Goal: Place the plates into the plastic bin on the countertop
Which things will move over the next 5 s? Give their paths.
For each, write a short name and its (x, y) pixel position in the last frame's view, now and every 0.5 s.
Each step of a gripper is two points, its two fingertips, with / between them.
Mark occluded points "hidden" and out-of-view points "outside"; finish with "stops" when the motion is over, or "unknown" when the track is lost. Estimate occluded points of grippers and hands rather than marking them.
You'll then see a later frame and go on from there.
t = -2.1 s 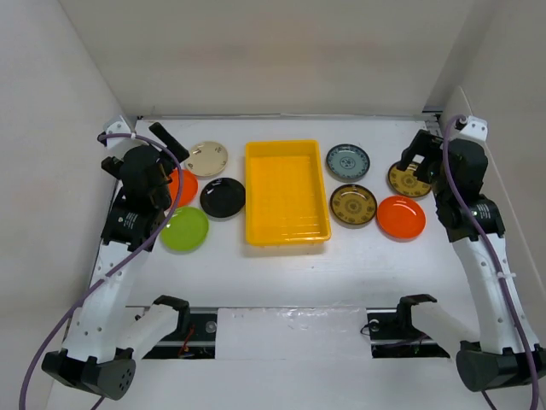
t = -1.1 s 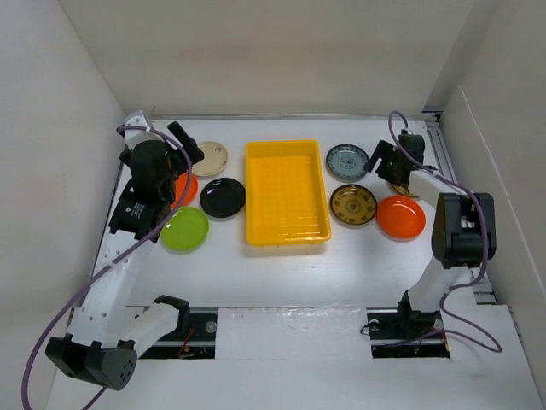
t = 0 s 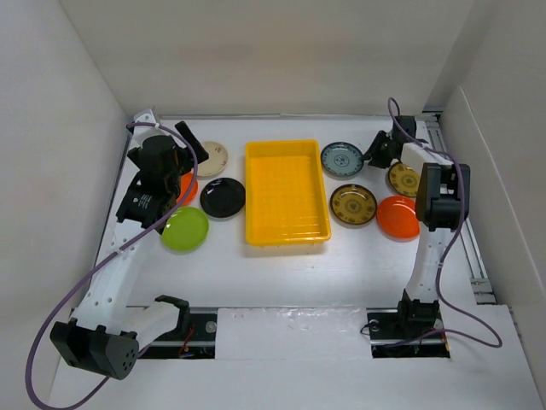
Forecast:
blue patterned plate: (342, 160) (346, 159) (348, 157) (306, 146) (287, 179) (287, 184) stops
green plate: (184, 229) (184, 229) (184, 229) (184, 229) (184, 229) (184, 229) (184, 229) (186, 227) (195, 211) (233, 167) (286, 173)
robot's left gripper: (166, 158)/(197, 142) (165, 159)/(197, 143) (163, 162)/(194, 144) (158, 183)/(182, 162) (145, 225)/(163, 198) (164, 252)/(180, 225) (171, 259)/(178, 242) (174, 247)/(174, 245) (164, 221)/(165, 219) (222, 171)/(223, 171) (268, 176)/(269, 175)
robot's right gripper: (362, 160)/(369, 164) (362, 158)/(362, 158) (372, 157)/(372, 157) (325, 144)/(325, 144) (307, 173)/(307, 173) (286, 163)/(307, 164) (279, 149)/(300, 146) (296, 147)/(316, 142) (301, 143)/(321, 138) (344, 139)/(367, 142) (375, 176)/(399, 185)

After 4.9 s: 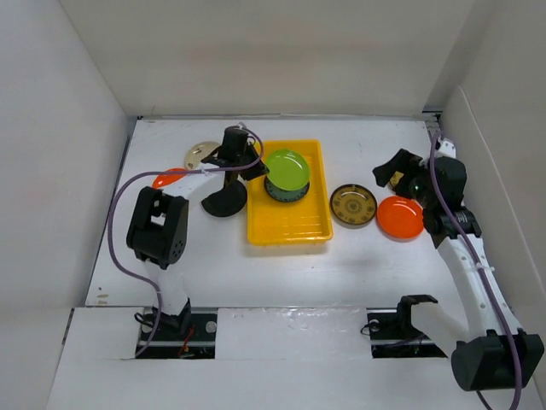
green plate: (287, 170) (286, 182) stops
brown and yellow patterned plate: (353, 204) (353, 204) (353, 204) (353, 204) (348, 197) (346, 188) (344, 185) (350, 137) (287, 163) (285, 178) (285, 181)
robot's left gripper: (267, 170)/(268, 170) (262, 179)/(285, 167) (259, 152)/(286, 144) (238, 160)/(268, 151) (230, 162)/(259, 152) (226, 161)/(256, 150) (224, 165)/(253, 153) (196, 190)/(221, 170) (159, 215)/(175, 189) (163, 222)/(177, 198) (165, 225)/(176, 204)
robot's right gripper: (375, 168)/(399, 177) (366, 203)/(389, 212) (358, 226)/(375, 242) (356, 215)/(368, 227) (357, 210)/(362, 215) (358, 203)/(359, 205) (362, 196)/(362, 196) (367, 150)/(367, 150) (308, 165)/(308, 165) (297, 171)/(311, 176) (296, 156)/(317, 159)

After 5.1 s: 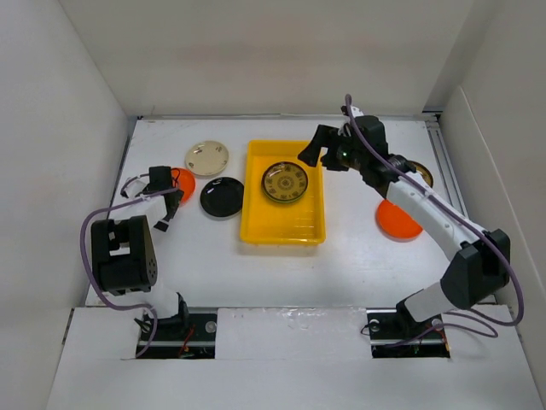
orange plate: (172, 186) (172, 187) (173, 184) (179, 174) (210, 145) (282, 170) (283, 181) stops
cream plate: (207, 158) (208, 157) (208, 157) (211, 155) (211, 155) (211, 155) (211, 155) (211, 155) (211, 155) (217, 143) (227, 118)
robot's left gripper: (163, 222)/(174, 201) (161, 215)/(170, 195) (164, 202)/(165, 199) (162, 198)/(162, 197) (185, 146)/(186, 144) (265, 169)/(267, 168) (243, 161)/(267, 148) (181, 175)/(197, 154) (189, 166)/(198, 154) (195, 158)/(196, 157) (207, 125)/(208, 124)
robot's right gripper: (299, 156)/(320, 159) (311, 157)/(331, 160) (315, 156)/(334, 159) (322, 150)/(341, 153) (334, 149)/(353, 153) (350, 152)/(369, 156) (350, 159)/(371, 162) (351, 175)/(372, 178) (356, 181)/(378, 183) (356, 183)/(378, 185) (390, 204)/(411, 222)

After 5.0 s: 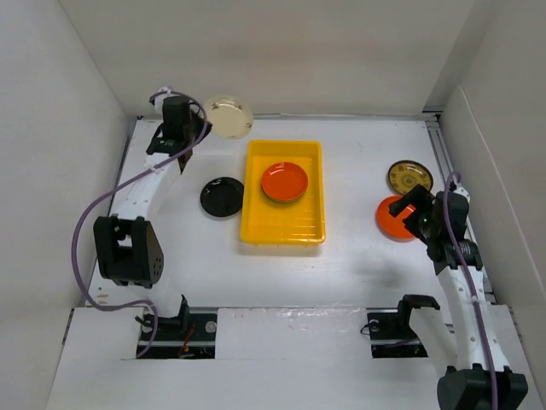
cream plate: (227, 117) (285, 174) (286, 180) stops
orange plate: (401, 217) (401, 217) (401, 217) (401, 217) (400, 216) (389, 195) (376, 168) (296, 167) (286, 176) stops
robot's left gripper: (207, 124)/(208, 124) (263, 171)/(264, 170) (259, 178)/(274, 171) (253, 166)/(278, 156) (251, 161)/(276, 151) (245, 160)/(270, 150) (200, 168)/(221, 148) (178, 199)/(195, 174) (185, 218)/(203, 196) (197, 211)/(212, 193) (205, 203)/(206, 202)
robot's right gripper: (390, 204)/(411, 222) (413, 214)/(429, 239) (409, 222)/(425, 248) (404, 232)/(416, 257) (409, 223)/(415, 238) (408, 224)/(408, 224) (397, 187)/(397, 187) (318, 166)/(318, 166) (295, 158)/(312, 165) (302, 151)/(321, 154) (334, 149)/(351, 153)

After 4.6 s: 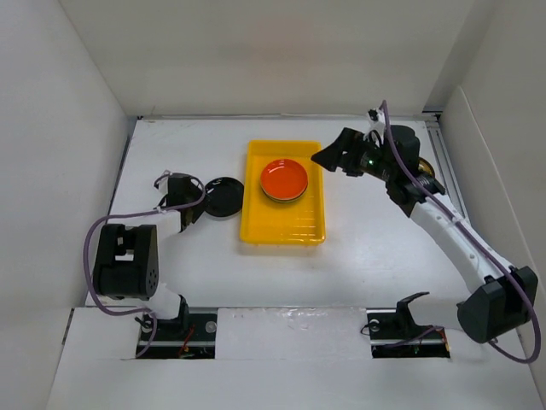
black plate: (224, 197) (212, 188) (232, 183) (267, 179) (284, 178) stops
brown and yellow patterned plate: (412, 173) (412, 173) (412, 173) (412, 173) (412, 173) (412, 173) (413, 175) (414, 176) (414, 176) (413, 175) (401, 164)
robot's left gripper: (202, 208)/(209, 199) (202, 202)/(203, 201) (201, 162)/(201, 160) (257, 177)/(263, 174) (243, 157)/(267, 145) (233, 160)/(259, 151) (232, 163)/(258, 154) (234, 166)/(260, 156) (233, 167)/(259, 157) (230, 168)/(256, 158) (226, 168)/(252, 157)
robot's right gripper: (312, 156)/(331, 159) (345, 150)/(361, 155) (392, 170)/(406, 186) (416, 171)/(428, 191) (413, 184)/(423, 205) (417, 169)/(425, 190) (415, 169)/(423, 189) (428, 154)/(437, 175) (419, 186)/(428, 205) (426, 187)/(428, 191) (424, 182)/(424, 182)

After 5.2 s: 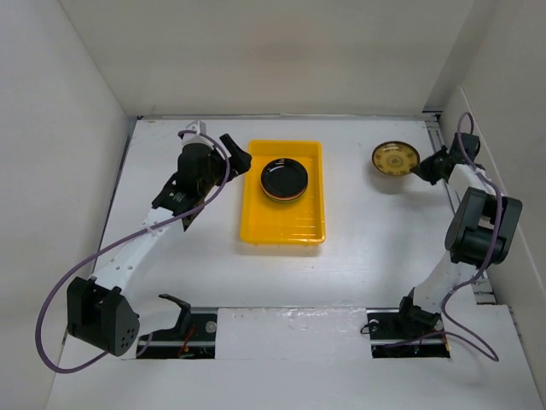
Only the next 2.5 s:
brown and yellow patterned plate: (396, 159) (335, 122) (283, 162) (284, 169) (284, 177) (284, 177)
robot's left gripper: (223, 167)/(249, 155) (198, 169)/(222, 149) (193, 166)/(218, 146) (192, 168)/(217, 148) (174, 162)/(203, 143) (122, 182)/(155, 160)
robot's right gripper: (413, 169)/(413, 169) (347, 132)/(347, 132) (305, 163)/(305, 163) (302, 164)/(309, 167) (309, 145)/(336, 149) (394, 169)/(427, 170)

